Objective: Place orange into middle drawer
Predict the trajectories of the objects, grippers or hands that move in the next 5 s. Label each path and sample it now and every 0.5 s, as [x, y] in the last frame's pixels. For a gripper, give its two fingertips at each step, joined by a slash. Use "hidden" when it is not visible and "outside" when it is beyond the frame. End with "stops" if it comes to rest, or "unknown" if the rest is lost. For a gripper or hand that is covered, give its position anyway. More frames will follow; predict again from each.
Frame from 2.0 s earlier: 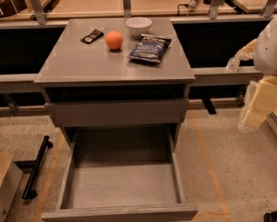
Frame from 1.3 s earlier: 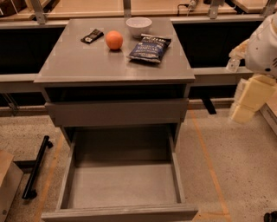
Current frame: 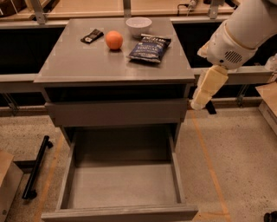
robot gripper with yellow fingers: [196, 107]/[196, 96] [178, 100]/[181, 90] [156, 84]/[159, 76] [142, 74]/[145, 66] [138, 73]/[142, 65] [133, 70]/[137, 62] [121, 61]/[126, 53] [113, 55]/[118, 48] [112, 54]/[116, 47] [103, 51]/[108, 43] [98, 46]/[104, 39]

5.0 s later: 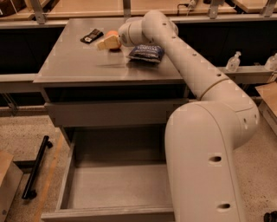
orange: [114, 40] [113, 40] [108, 40] [106, 40] [110, 36] [119, 42] [128, 48] [141, 67] [147, 75] [146, 79] [148, 94]
robot gripper with yellow fingers: [98, 46]/[104, 39] [92, 46]/[100, 38] [91, 46]/[100, 37] [96, 42]/[101, 37] [99, 38]/[104, 33] [108, 44]/[112, 39] [117, 51]/[121, 45] [131, 71]/[134, 64] [137, 79]/[140, 72] [135, 83]/[138, 76] [137, 98]/[140, 90]

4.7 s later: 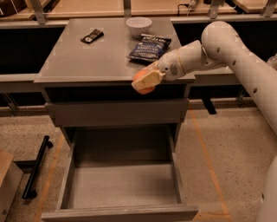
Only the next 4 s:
orange: [144, 82] [149, 100] [154, 119] [156, 135] [155, 144] [150, 149] [145, 154] [142, 165] [141, 174]
robot gripper with yellow fingers: [134, 86]/[136, 78] [139, 104]/[142, 96] [143, 122]/[146, 115] [146, 137]/[149, 131] [145, 145]/[148, 139] [140, 151]/[143, 144] [136, 157]/[138, 150] [134, 167]/[136, 161] [133, 174]/[135, 169]

